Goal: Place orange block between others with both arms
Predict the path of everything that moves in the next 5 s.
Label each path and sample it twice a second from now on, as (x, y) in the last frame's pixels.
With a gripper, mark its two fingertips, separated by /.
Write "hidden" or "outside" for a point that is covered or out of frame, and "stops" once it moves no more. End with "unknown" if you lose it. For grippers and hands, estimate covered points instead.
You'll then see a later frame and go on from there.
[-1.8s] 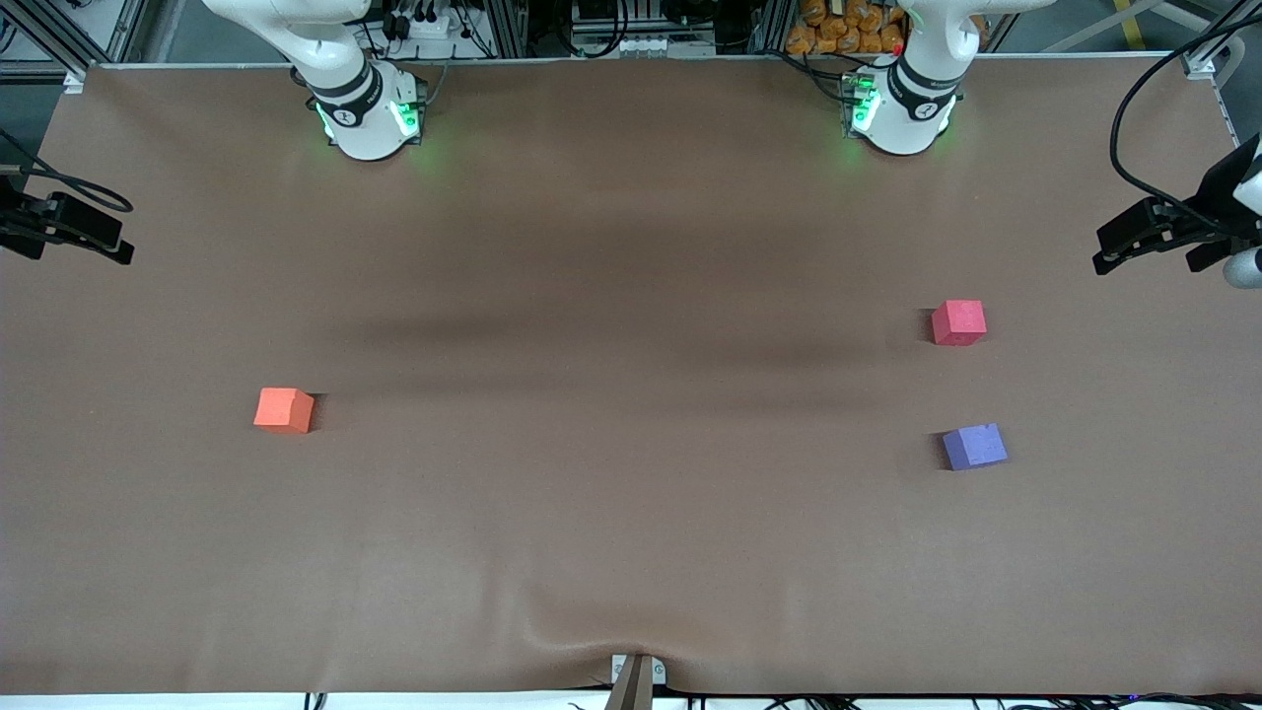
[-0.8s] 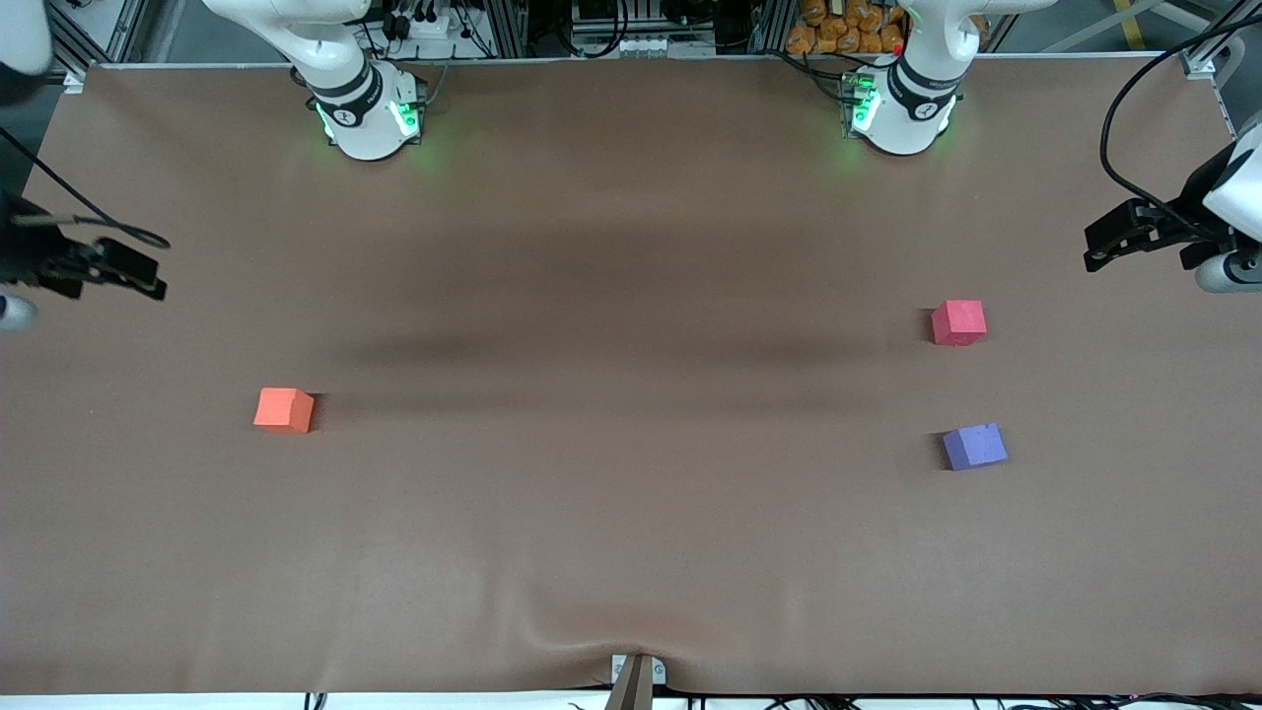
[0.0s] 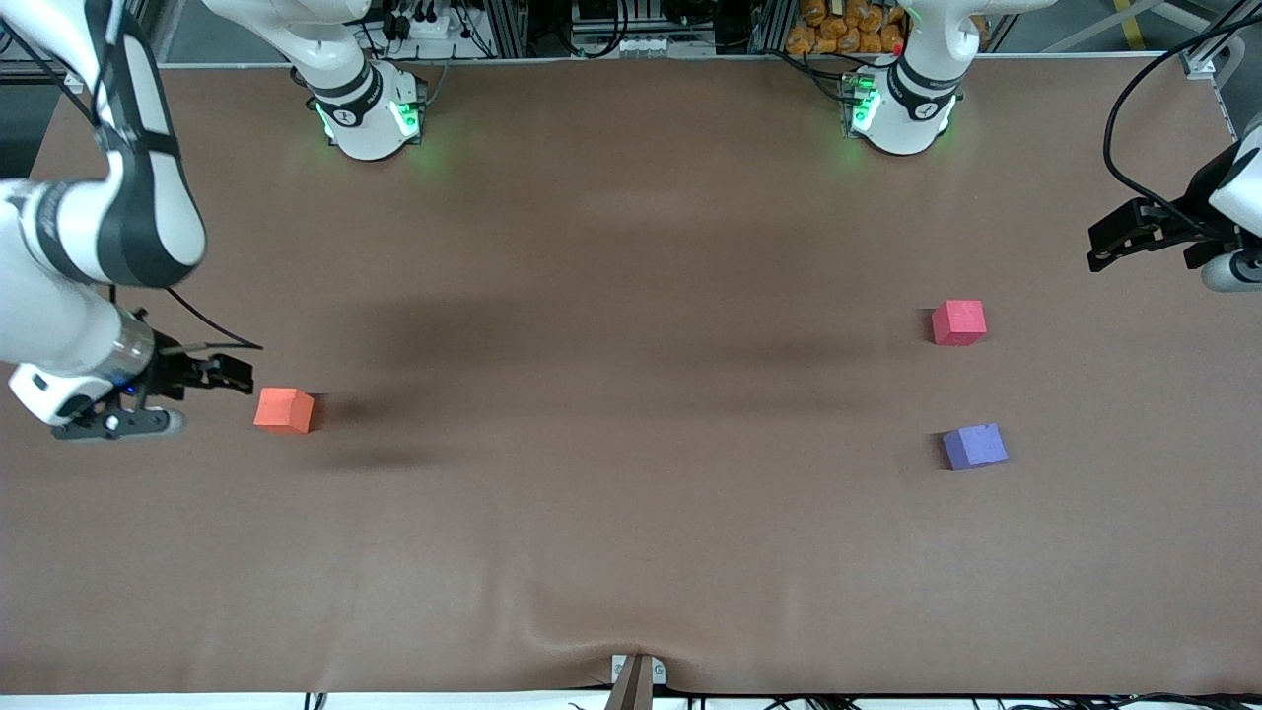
orange block: (284, 410) (284, 410) (284, 410) (284, 410) (284, 410) (273, 419) (345, 425) (466, 408) (594, 387) (638, 365) (645, 361)
robot's left gripper: (1094, 265)/(1182, 262) (1094, 265)/(1182, 262) (1093, 265)/(1182, 262) (1093, 265)/(1182, 262) (1093, 265)/(1181, 262) (1094, 265)/(1183, 262) (1094, 265)/(1182, 262) (1092, 267)/(1180, 263) (1087, 273)/(1173, 269) (1080, 280)/(1165, 277) (1069, 289)/(1151, 287)
robot's right gripper: (184, 395)/(248, 389) (233, 412)/(289, 406) (241, 410)/(294, 406) (250, 410)/(301, 408) (267, 412)/(304, 410) (260, 422)/(291, 418) (318, 437)/(349, 425) (488, 413)/(519, 402) (586, 381)/(616, 375) (640, 346)/(670, 344) (635, 356)/(664, 355)

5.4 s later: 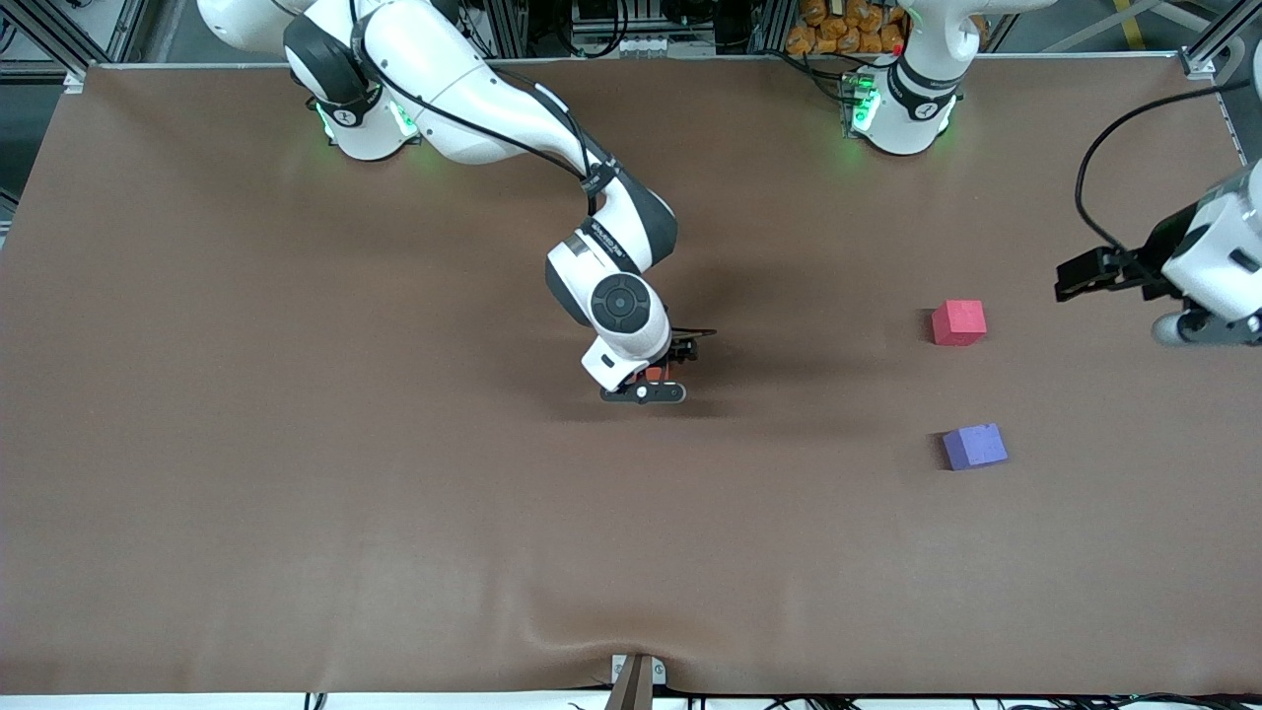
orange block: (651, 357) (651, 357) (651, 357) (651, 357) (651, 357) (651, 357) (651, 357) (651, 357) (651, 357) (651, 357) (678, 363)
robot's left gripper: (1061, 294)/(1140, 292) (1040, 308)/(1116, 307) (988, 315)/(1064, 321) (865, 337)/(935, 350) (737, 348)/(802, 354) (656, 351)/(714, 356) (614, 348)/(668, 349) (620, 352)/(673, 352) (628, 352)/(680, 353) (632, 352)/(681, 352) (642, 354)/(671, 356)
robot's right gripper: (632, 358)/(678, 357) (617, 368)/(671, 368) (564, 413)/(619, 408) (449, 435)/(509, 426) (276, 393)/(339, 383) (137, 312)/(203, 304) (104, 283)/(178, 276) (83, 254)/(159, 252) (72, 249)/(148, 247) (38, 240)/(121, 242) (47, 235)/(128, 241)

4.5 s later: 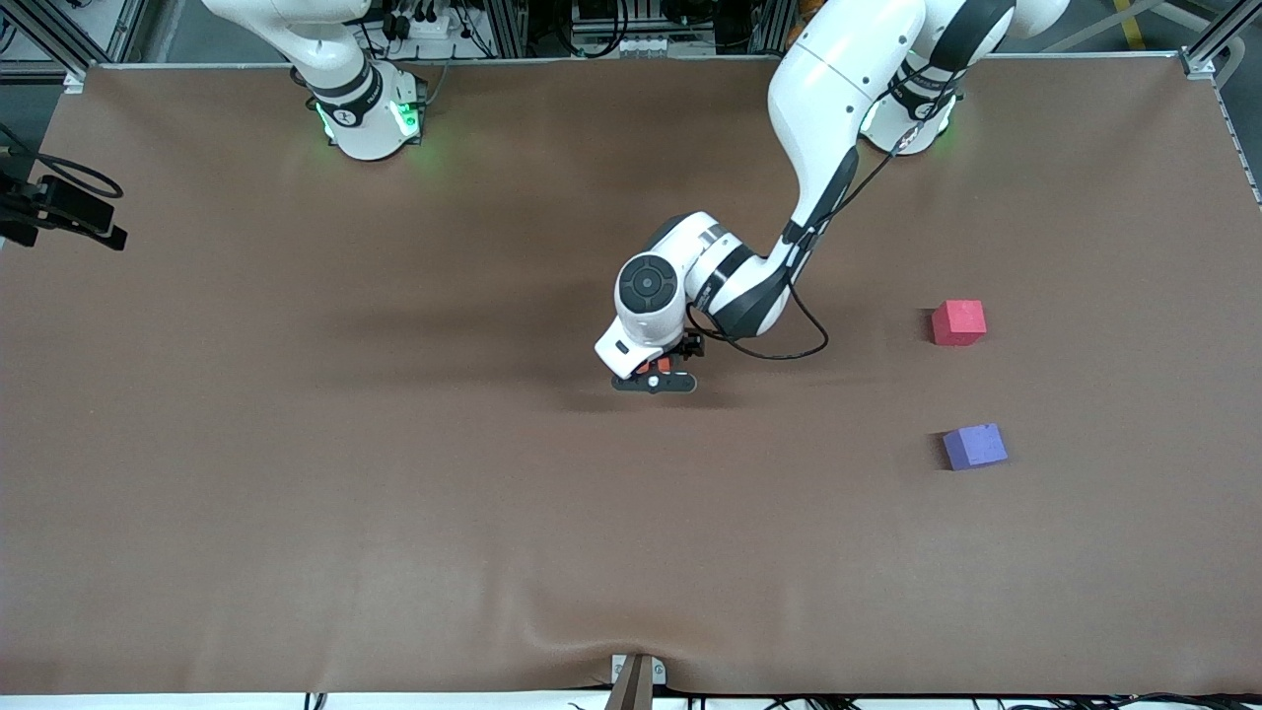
orange block: (651, 357) (679, 363) (709, 369) (853, 382) (929, 377) (970, 384) stops
robot's left gripper: (632, 352)/(681, 352) (642, 354)/(671, 356) (687, 365)/(718, 364) (834, 378)/(868, 380) (916, 373)/(948, 372) (958, 381)/(989, 380) (948, 380)/(978, 379) stops
robot's right gripper: (39, 239)/(121, 242) (47, 235)/(128, 241) (43, 246)/(126, 256) (56, 249)/(139, 258) stops

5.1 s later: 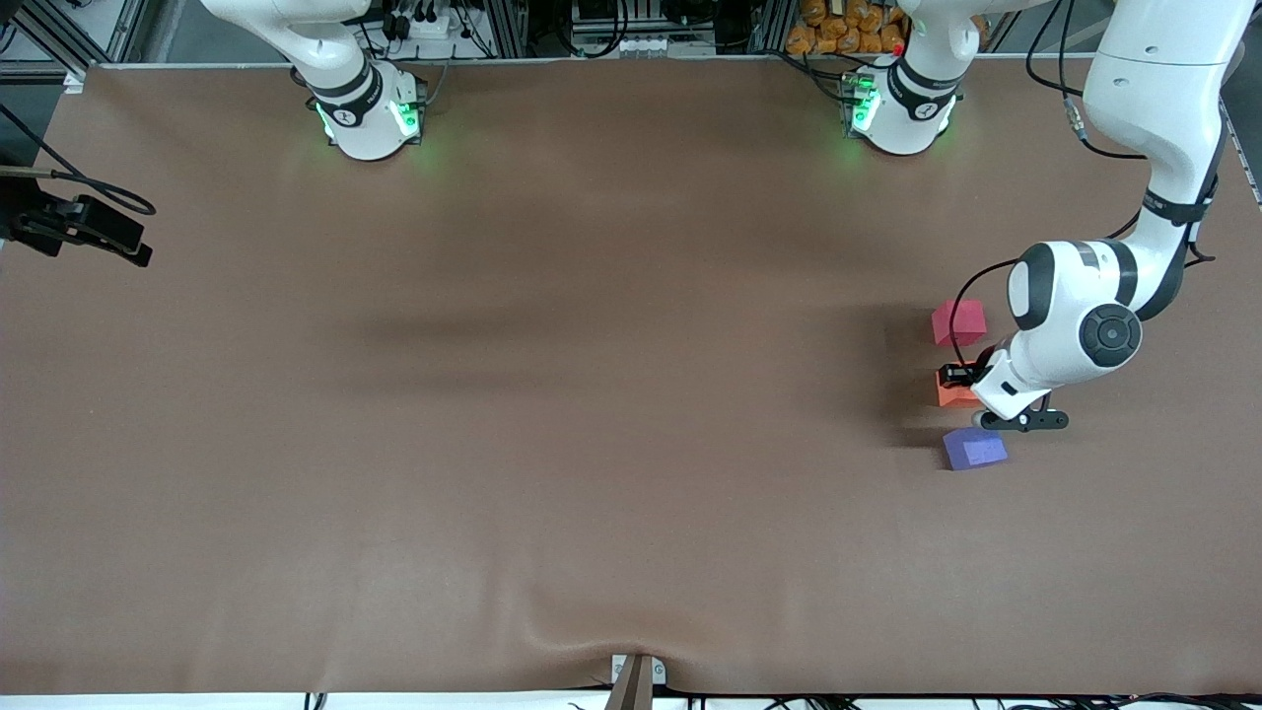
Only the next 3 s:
robot's left gripper: (947, 383)/(976, 382) (947, 383)/(976, 382) (939, 382)/(988, 381) (956, 395)/(1011, 394) (1012, 379)/(1078, 378) (1091, 319)/(1172, 315) (1093, 302)/(1178, 301)

